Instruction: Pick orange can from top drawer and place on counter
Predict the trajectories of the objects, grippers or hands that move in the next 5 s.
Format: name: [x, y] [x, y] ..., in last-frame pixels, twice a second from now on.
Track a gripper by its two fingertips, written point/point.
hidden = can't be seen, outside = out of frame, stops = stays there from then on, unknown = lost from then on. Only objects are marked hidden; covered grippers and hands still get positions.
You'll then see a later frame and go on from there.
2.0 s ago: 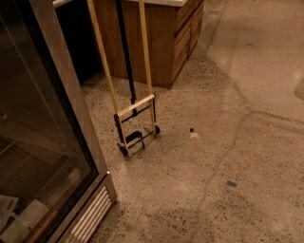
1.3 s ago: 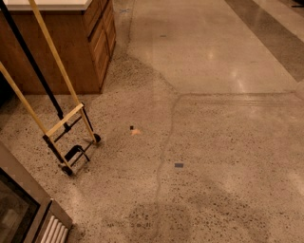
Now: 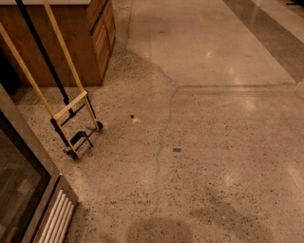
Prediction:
robot gripper: [299, 91]/[302, 85] [297, 91]/[302, 85] [297, 91]/[302, 85] [297, 91]/[302, 85] [298, 90]/[302, 84] [298, 89]/[302, 83] [297, 88]/[302, 79] [283, 84]/[296, 66] [254, 63]/[255, 63] [208, 41]/[199, 60] [147, 35]/[148, 47]

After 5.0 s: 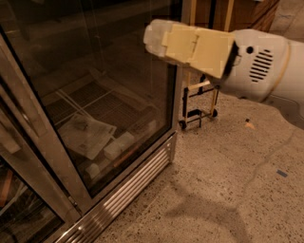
robot gripper: [147, 35]/[148, 47] [124, 34]/[126, 47] [127, 28]/[129, 43] [137, 21]/[134, 41] [136, 22]/[114, 41] [123, 25]/[103, 47] [87, 35]/[71, 65] [76, 37]/[59, 69] [81, 31]/[57, 65] [70, 30]/[41, 66] [59, 29]/[26, 67]

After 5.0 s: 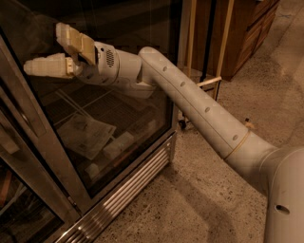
robot gripper: [59, 29]/[26, 67] [62, 33]/[23, 71] [64, 37]/[19, 74] [67, 40]/[18, 76] [68, 37]/[19, 74] [70, 34]/[21, 71] [73, 32]/[24, 69] [76, 29]/[26, 67] [70, 28]/[22, 66] [60, 28]/[15, 67] [50, 28]/[8, 67]

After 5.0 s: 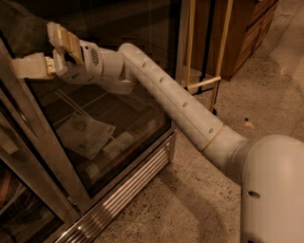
robot gripper: [50, 28]/[8, 67] [49, 29]/[8, 68] [48, 30]/[9, 69] [24, 44]/[8, 68] [1, 57]/[8, 68] [1, 56]/[7, 66] [0, 56]/[7, 65] [1, 51]/[9, 60] [1, 47]/[11, 55] stops

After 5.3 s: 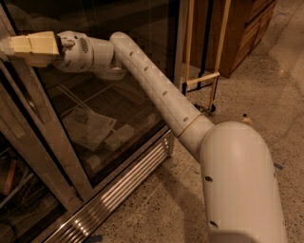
robot gripper: [1, 47]/[11, 56] [1, 47]/[11, 56] [1, 47]/[10, 56] [1, 47]/[11, 56] [1, 47]/[10, 56] [1, 47]/[10, 56] [1, 47]/[10, 56] [1, 48]/[11, 56] [1, 48]/[10, 56] [1, 48]/[10, 55] [4, 43]/[17, 50]

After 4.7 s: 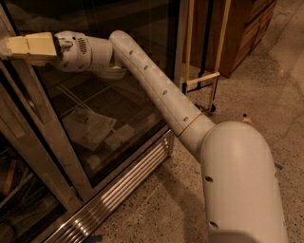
robot gripper: [0, 47]/[9, 55] [5, 42]/[17, 50] [5, 41]/[18, 49] [8, 39]/[19, 47] [8, 37]/[19, 45] [8, 34]/[19, 42] [7, 32]/[18, 41] [6, 32]/[17, 41] stops

